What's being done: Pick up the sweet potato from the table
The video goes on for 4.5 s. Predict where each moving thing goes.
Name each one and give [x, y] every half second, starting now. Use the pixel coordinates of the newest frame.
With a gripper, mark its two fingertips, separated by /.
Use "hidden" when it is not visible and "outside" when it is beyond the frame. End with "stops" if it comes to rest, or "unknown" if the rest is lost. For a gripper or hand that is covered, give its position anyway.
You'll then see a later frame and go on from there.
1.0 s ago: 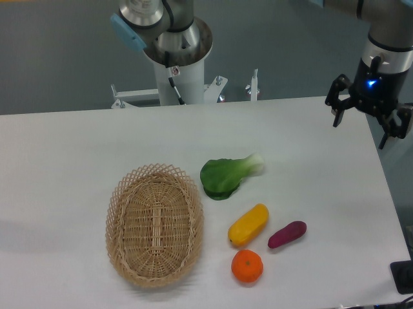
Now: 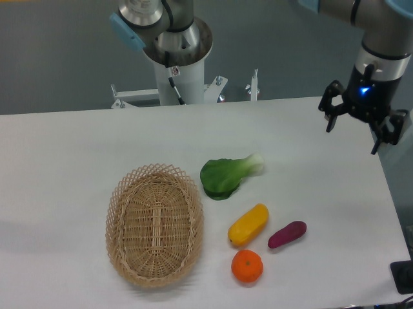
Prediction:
purple sweet potato: [287, 234] [287, 234] [287, 234] [287, 234] [287, 234] [287, 234] [287, 234] [288, 236] [293, 235] [277, 224]
gripper: [375, 149]/[333, 129] [355, 180]/[314, 160] [353, 228]/[316, 205] [333, 248]/[302, 222] [318, 245]/[290, 220] [311, 240]/[285, 215] [308, 240]/[286, 219] [301, 235]/[292, 226] [315, 231]/[306, 224] [287, 219]/[276, 214]

